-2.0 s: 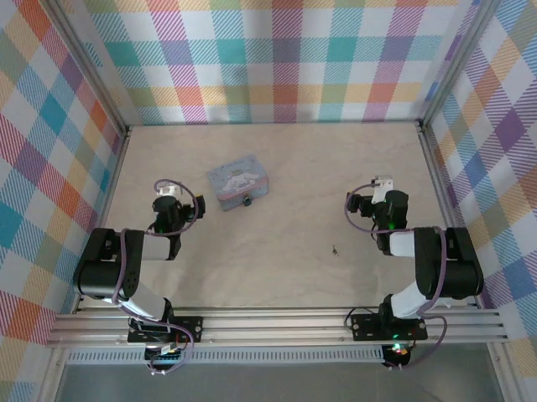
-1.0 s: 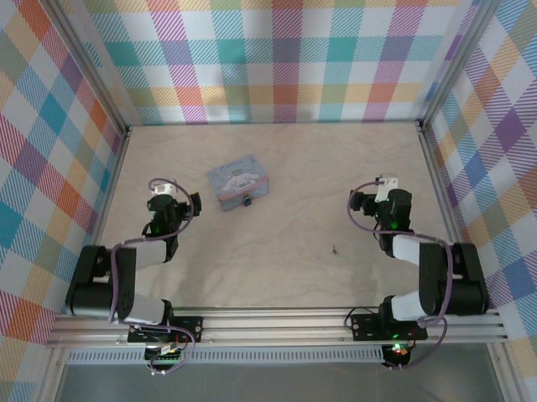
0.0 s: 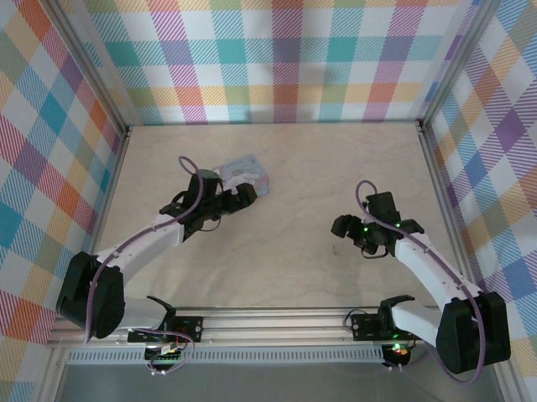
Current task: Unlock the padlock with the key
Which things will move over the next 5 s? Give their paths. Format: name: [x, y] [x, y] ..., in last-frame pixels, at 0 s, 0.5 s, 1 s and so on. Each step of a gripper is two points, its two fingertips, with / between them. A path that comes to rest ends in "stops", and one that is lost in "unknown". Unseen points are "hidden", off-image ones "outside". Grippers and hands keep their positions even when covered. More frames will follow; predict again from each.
small metal key: [335, 250] [335, 250] [335, 250] [335, 250] [335, 250] [335, 250] [330, 239] [315, 209] [303, 201] [300, 200] [297, 198]
robot's left gripper: [230, 205]/[253, 194] [253, 215]/[276, 206] [255, 213]/[278, 203] [256, 213]/[278, 203] [256, 213]/[279, 203] [256, 213]/[279, 203] [256, 212]/[279, 203] [272, 191]/[288, 186] [297, 193]/[305, 192] [301, 195]/[301, 195] [298, 192]/[298, 192]
robot's right gripper: [335, 230]/[354, 240] [333, 250]/[346, 257] [335, 254]/[344, 259] [334, 252]/[342, 255] [333, 249]/[341, 253] [335, 253]/[338, 255] [333, 248]/[333, 248] [317, 214]/[317, 214] [304, 205]/[304, 205] [300, 205]/[301, 205] [300, 202]/[308, 201]

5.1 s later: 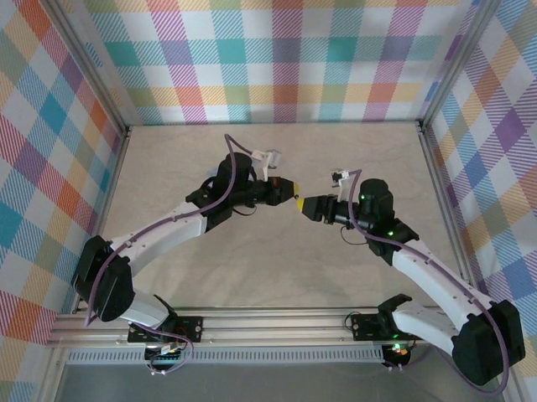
small metal key: [297, 198] [294, 198] [297, 196] [298, 197] [307, 206] [313, 212] [319, 215] [328, 215] [334, 216] [336, 223] [331, 225]
light blue cartoon tin box: [238, 183] [238, 183] [238, 183] [238, 183] [238, 183] [238, 183] [240, 183] [252, 187] [271, 203] [281, 210] [281, 210]
small blue padlock: hidden hidden hidden hidden [247, 201] [247, 201] [248, 201] [253, 206] [264, 223] [272, 229] [272, 229]
robot's left gripper: [298, 189]/[298, 189] [299, 189]/[299, 189] [299, 189]/[299, 189] [295, 188]/[301, 189] [258, 171]/[277, 168] [251, 176]/[273, 178] [257, 178]/[279, 183] [268, 189]/[288, 196] [284, 212]/[305, 222] [292, 216]/[314, 225] [252, 212]/[276, 216]
robot's right gripper: [298, 202]/[306, 201] [293, 201]/[298, 200] [296, 198]/[297, 198] [297, 200]/[298, 200] [309, 212]/[309, 212] [316, 217]/[317, 217] [319, 220]/[320, 220] [332, 218]/[333, 218] [336, 219]/[336, 219] [337, 227]/[338, 228] [334, 229]/[334, 229]

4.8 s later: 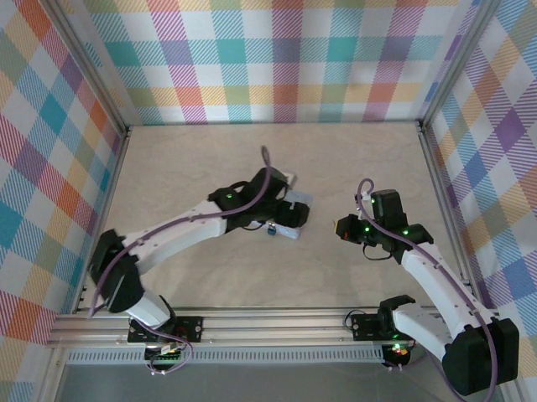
small metal key: [336, 223] [325, 229] [315, 226] [297, 210] [291, 206] [289, 206] [288, 205] [288, 205] [288, 205] [290, 206] [303, 214]
robot's left gripper: [278, 204]/[302, 212] [244, 228]/[266, 230] [252, 229]/[269, 233] [260, 236]/[276, 240] [262, 233]/[278, 237] [267, 230]/[281, 234] [271, 230]/[281, 234] stops
robot's right gripper: [336, 228]/[337, 228] [328, 233]/[328, 233] [316, 230]/[316, 230] [298, 216]/[298, 216] [289, 210]/[289, 210] [288, 210]/[289, 210] [287, 211]/[288, 211] [287, 211]/[288, 211] [287, 211]/[287, 211] [288, 211]/[289, 212] [307, 219]/[308, 219]

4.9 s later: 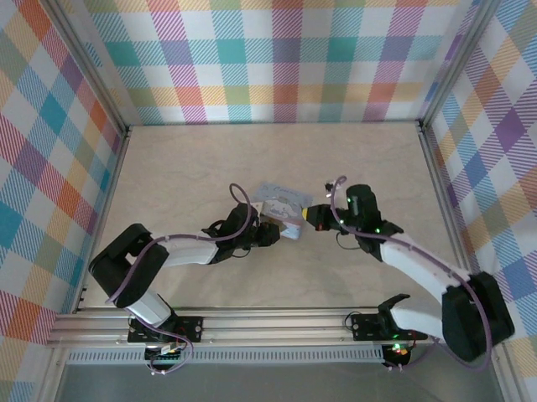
small metal key: [302, 209] [307, 237] [294, 245] [292, 243] [289, 242] [287, 240] stops
robot's right gripper: [303, 212]/[304, 212] [309, 240]/[309, 240] [296, 247]/[296, 247] [292, 247]/[292, 246] [289, 244]/[290, 244] stops

